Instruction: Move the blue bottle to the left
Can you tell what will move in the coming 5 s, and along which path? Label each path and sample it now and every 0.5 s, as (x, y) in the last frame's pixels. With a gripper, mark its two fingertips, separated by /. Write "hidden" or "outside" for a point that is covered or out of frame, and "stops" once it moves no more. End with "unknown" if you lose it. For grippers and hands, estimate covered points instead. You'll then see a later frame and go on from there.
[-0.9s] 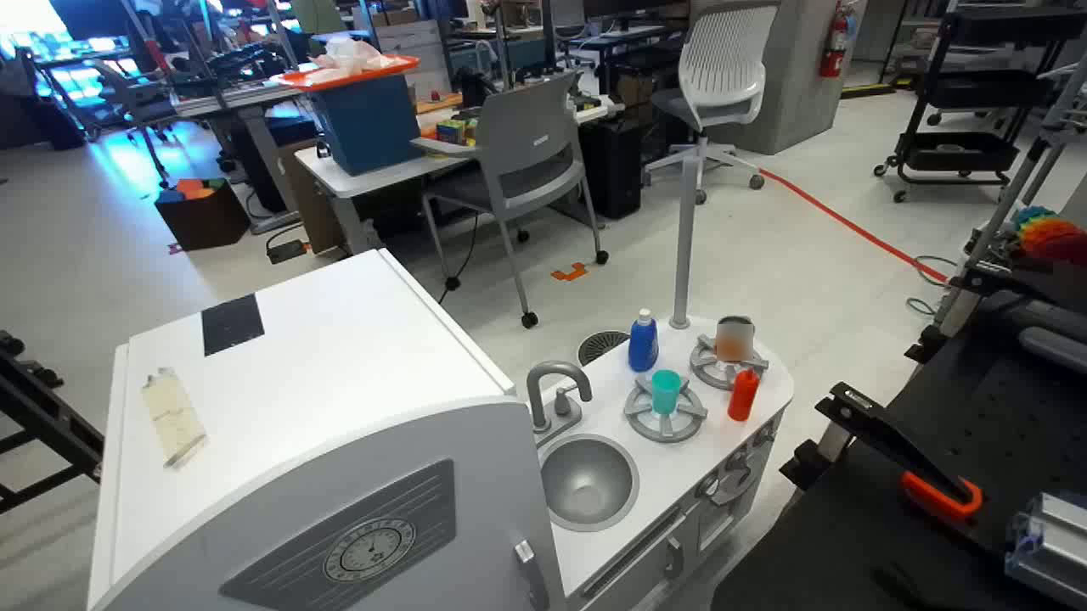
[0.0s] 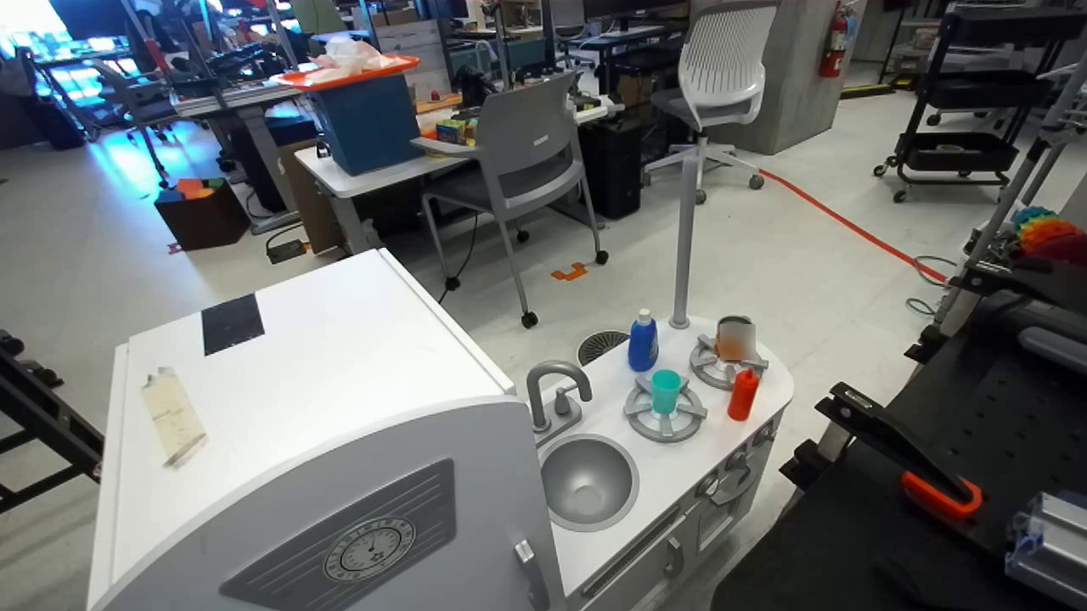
blue bottle with white cap: (642, 343) (642, 343) (642, 343) (642, 343) (642, 343) (642, 343) (642, 343) (636, 347) (622, 359) (614, 367) (613, 370)
gripper: (953, 4)/(902, 14) (798, 165)/(747, 179) (719, 273)/(676, 289) (665, 300)/(625, 315) (666, 297)/(628, 313) (660, 306)/(627, 322) (653, 313)/(641, 319) (656, 311)/(646, 316) (622, 327)/(612, 332) (622, 336)/(613, 341) (629, 336)/(605, 348)

